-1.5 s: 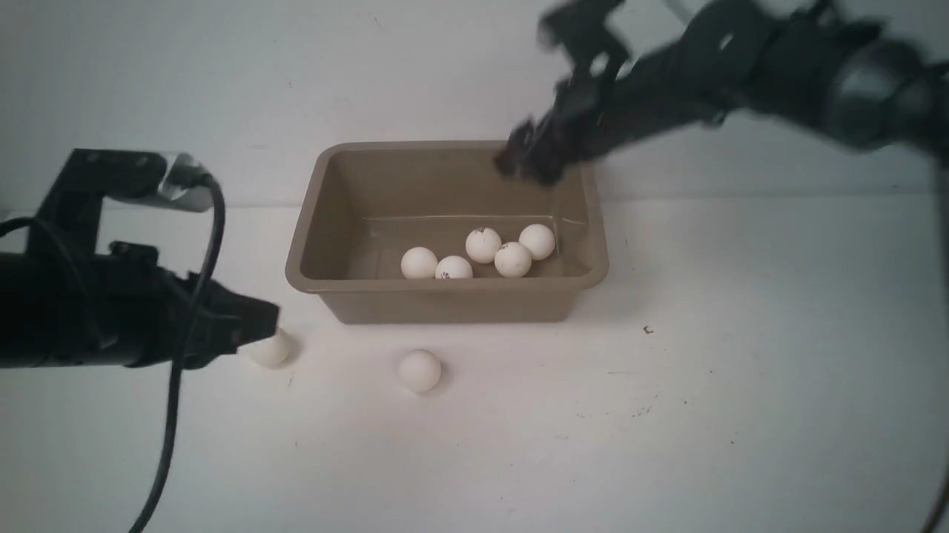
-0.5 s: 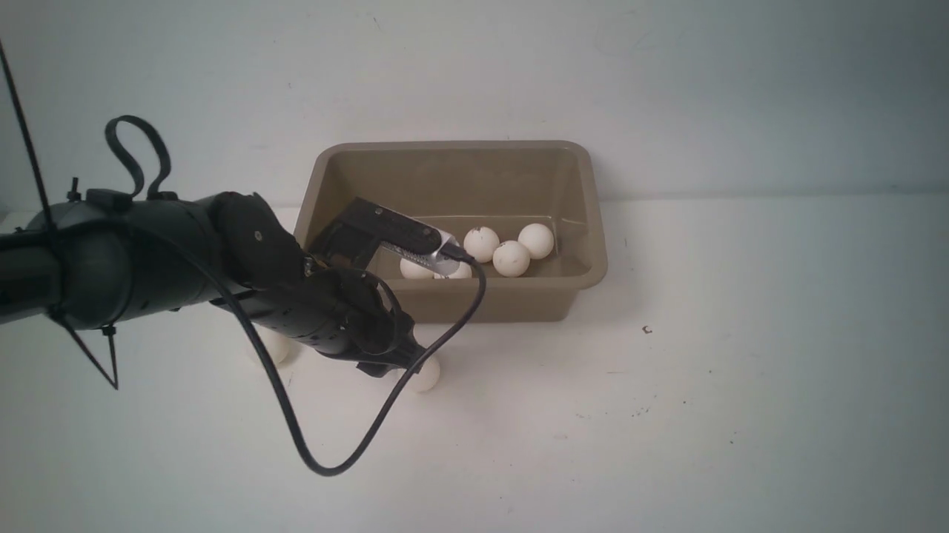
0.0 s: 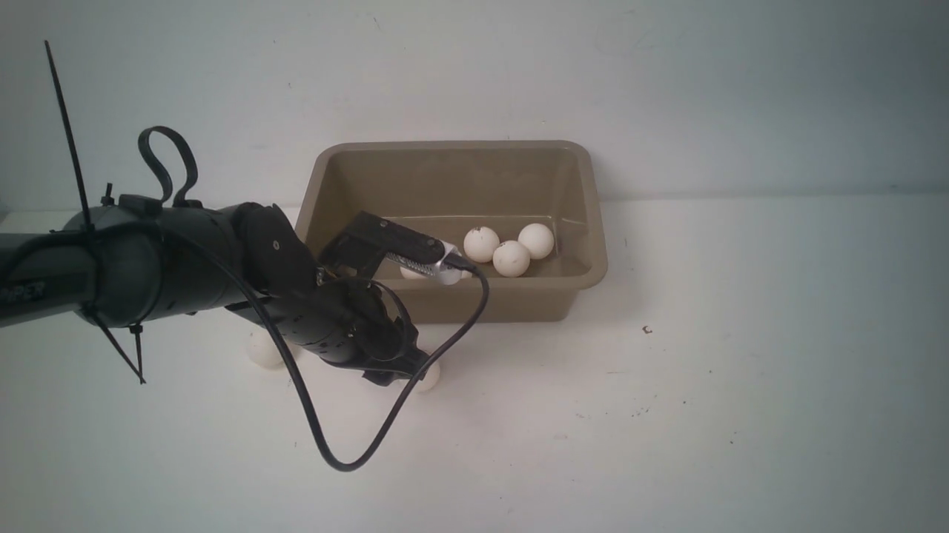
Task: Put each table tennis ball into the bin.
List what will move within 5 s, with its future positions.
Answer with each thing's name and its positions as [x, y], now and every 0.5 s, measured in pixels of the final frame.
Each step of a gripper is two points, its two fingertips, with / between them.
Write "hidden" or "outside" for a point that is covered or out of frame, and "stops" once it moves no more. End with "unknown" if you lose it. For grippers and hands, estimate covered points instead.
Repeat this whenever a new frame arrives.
white table tennis ball: [420, 372] hidden hidden hidden [442, 289] hidden [402, 289] [403, 289] [413, 289] stops
white table tennis ball: [418, 264] [418, 264] [418, 264] [418, 264] [416, 264] [420, 264] [427, 259] [432, 259] [435, 263] [438, 269] [444, 274]
white table tennis ball: [454, 274] [454, 274] [454, 274] [454, 274] [454, 259] [448, 244] [439, 230] [437, 232] [444, 238] [450, 244] [454, 247]
robot's left gripper: [386, 354]/[418, 370] [411, 356]/[448, 373] [441, 374]/[470, 386] [460, 161]/[492, 174] [445, 211]/[483, 231] [199, 116]/[241, 130] [194, 314]/[233, 319] [237, 323]/[275, 330] [260, 346]/[296, 350] [223, 253]/[257, 258] [382, 216]/[408, 227]

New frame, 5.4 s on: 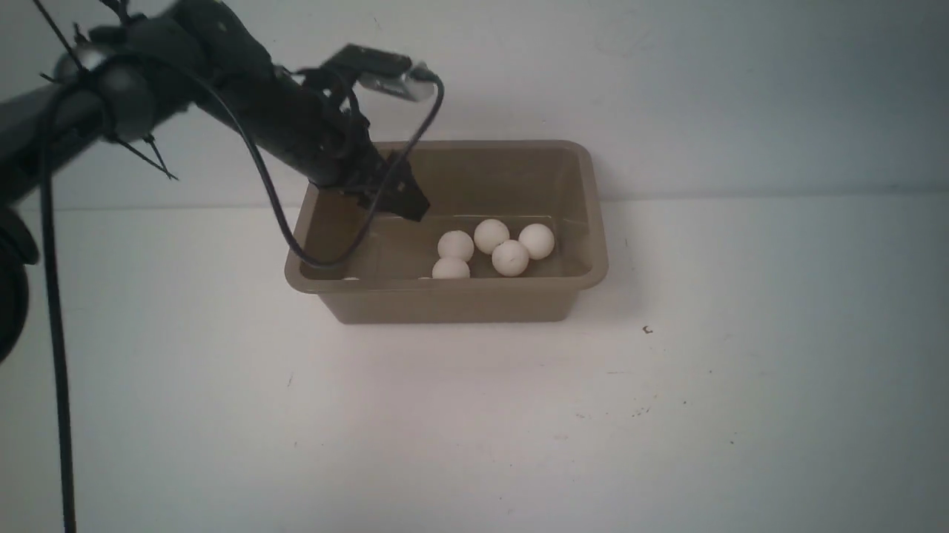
white table tennis ball: hidden hidden hidden hidden hidden hidden hidden [306, 121] [425, 187] [395, 244] [376, 270]
white table tennis ball: [451, 274] [454, 273] [458, 272] [458, 272] [458, 272] [467, 271] [475, 271] stops
white table tennis ball: [455, 247] [456, 247] [457, 246] [457, 246] [457, 246] [462, 246] [465, 246] [463, 246] [465, 246] [478, 246] [486, 247]
white table tennis ball: [491, 237] [492, 237] [492, 237] [492, 237] [492, 237] [498, 236] [503, 235] [504, 234] [504, 234] [513, 232] [515, 231]
robot's left gripper: [389, 192]/[423, 207] [85, 71]/[116, 85] [180, 179]/[194, 201] [226, 203]/[236, 235] [293, 243]/[298, 277] [330, 249]/[333, 285] [303, 239]/[312, 260] [325, 86]/[338, 110] [431, 189]/[449, 209] [385, 90]/[394, 101] outside
robot's right gripper: outside outside outside outside outside [753, 2]/outside outside outside outside outside outside

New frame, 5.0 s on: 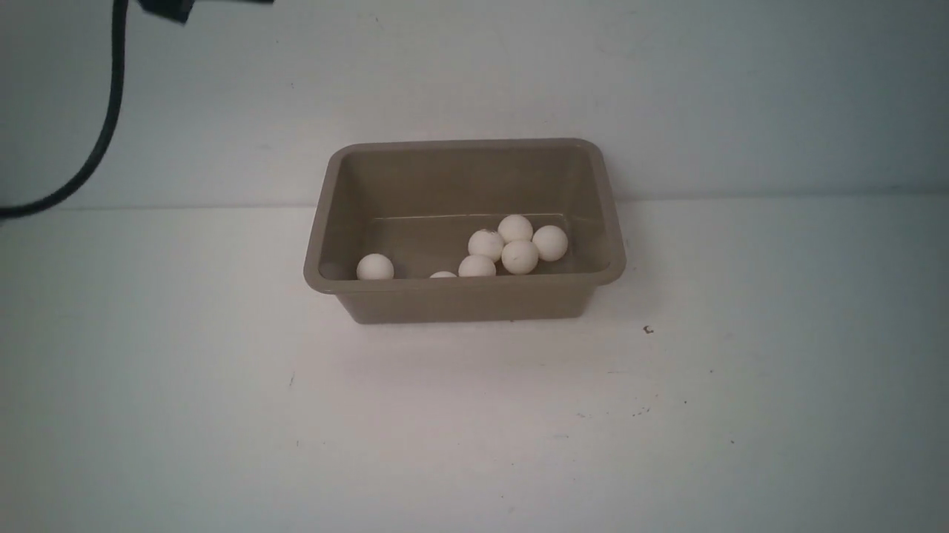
robot's left gripper: outside [245, 190]/[245, 190] [278, 338]/[279, 339] [299, 395]/[299, 395] [8, 256]/[8, 256] outside outside outside [5, 518]/[5, 518] outside outside

